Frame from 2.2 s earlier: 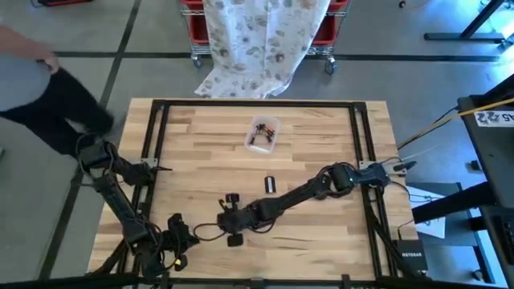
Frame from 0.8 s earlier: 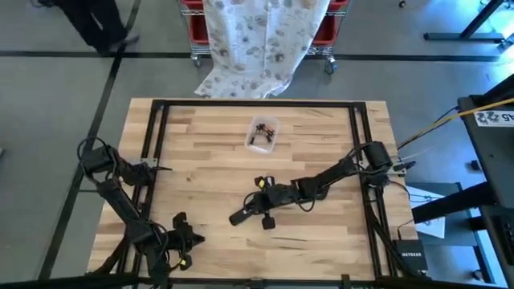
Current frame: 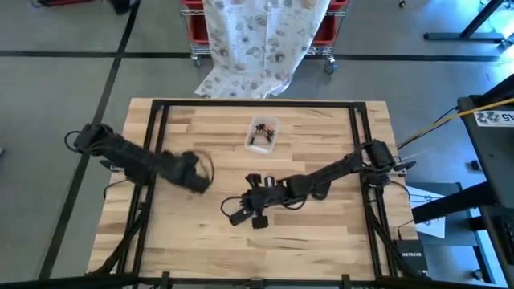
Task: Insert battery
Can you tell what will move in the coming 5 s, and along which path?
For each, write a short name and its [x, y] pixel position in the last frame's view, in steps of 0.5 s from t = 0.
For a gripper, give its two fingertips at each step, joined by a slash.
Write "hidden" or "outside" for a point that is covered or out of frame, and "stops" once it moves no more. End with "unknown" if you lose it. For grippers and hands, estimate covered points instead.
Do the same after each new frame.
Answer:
left gripper: [195, 170]/[195, 174] [186, 135]/[188, 138] [174, 144]/[178, 148] [181, 147]/[186, 150] [183, 157]/[188, 160] [179, 171]/[182, 175] [180, 173]/[182, 176] [200, 180]/[201, 182] [215, 189]/[215, 191] [214, 193]/[215, 196] [215, 195]/[216, 197]
right gripper: [245, 208]/[244, 206] [249, 214]/[248, 212] [251, 218]/[250, 216] [251, 220]/[250, 218] [249, 220]/[249, 217] [245, 218]/[244, 216] [245, 218]/[244, 216] [244, 215]/[243, 212] [241, 210]/[240, 207] [237, 210]/[237, 207] [234, 210]/[233, 207]

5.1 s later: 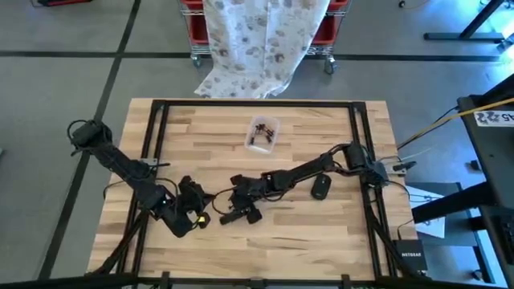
left gripper: [215, 195]/[216, 197] [216, 195]/[217, 197] [216, 195]/[217, 197] [215, 196]/[216, 198] [214, 203]/[214, 206] [195, 178]/[196, 181] [177, 154]/[181, 157] [170, 155]/[175, 157] [169, 157]/[174, 161] [169, 161]/[173, 164] [179, 162]/[181, 164]
right gripper: [234, 210]/[233, 207] [237, 208]/[236, 205] [236, 207]/[235, 205] [238, 205]/[237, 202] [243, 212]/[242, 210] stops

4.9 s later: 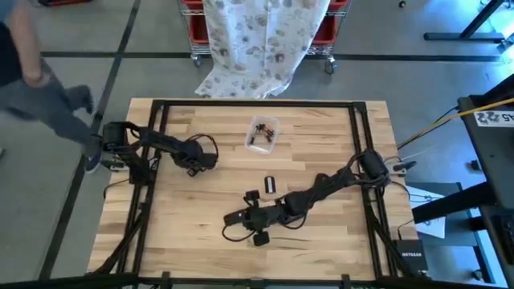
clear plastic battery tub: [263, 135] [263, 135] [263, 135] [263, 135] [263, 135] [263, 134] [266, 131] [272, 126] [276, 123] stops
left gripper: [176, 161]/[178, 163] [191, 165]/[192, 169] [185, 185]/[185, 189] [186, 198]/[187, 201] [193, 201]/[194, 203] [193, 206]/[194, 209] [196, 210]/[196, 212] [197, 210]/[197, 212] [198, 210]/[198, 213] [199, 211]/[199, 214] [220, 169]/[222, 173]
right gripper: [243, 218]/[243, 215] [236, 205]/[235, 202] [228, 208]/[227, 206] [223, 211]/[222, 208] [228, 206]/[227, 203] [240, 176]/[240, 172] [248, 139]/[248, 135] [250, 130]/[251, 126] [251, 125]/[252, 121] [247, 132]/[247, 128] [255, 175]/[255, 171]

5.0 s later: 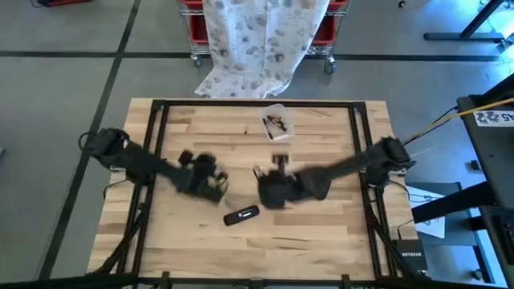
left gripper: [220, 169]/[222, 173] [229, 137]/[231, 146] [229, 136]/[232, 143] [228, 142]/[231, 146] [227, 150]/[230, 152] [233, 173]/[234, 176] [227, 199]/[227, 202] [231, 205]/[232, 208] [236, 211]/[236, 214] [239, 216]/[240, 218] [239, 216]/[240, 218]
right gripper: [255, 175]/[255, 171] [269, 208]/[270, 205] [273, 216]/[274, 213] [274, 217]/[275, 215] [275, 218]/[276, 216] [275, 218]/[276, 216] [274, 218]/[275, 215] [266, 214]/[267, 211] [258, 210]/[259, 207] [252, 207]/[253, 205] [255, 211]/[256, 209]

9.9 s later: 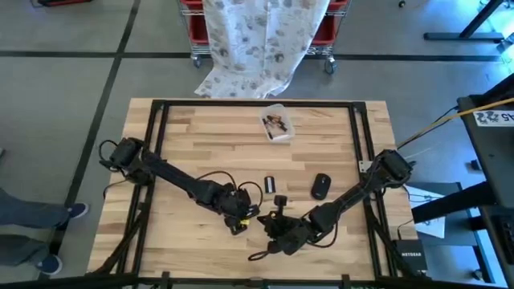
left gripper: [244, 214]/[245, 217] [245, 214]/[246, 217] [241, 212]/[241, 215] [219, 211]/[220, 214] [205, 210]/[209, 216] [202, 208]/[206, 216] [205, 210]/[209, 219] [224, 201]/[228, 210] [228, 204]/[233, 215] [228, 209]/[234, 222] [230, 212]/[235, 224]
right gripper: [256, 218]/[257, 216] [256, 218]/[257, 216] [257, 216]/[258, 213] [256, 216]/[257, 213] [254, 219]/[258, 211] [254, 221]/[258, 209] [264, 215]/[266, 203] [277, 207]/[282, 196] [278, 193]/[280, 181] [274, 185]/[274, 173] [269, 189]/[269, 177]

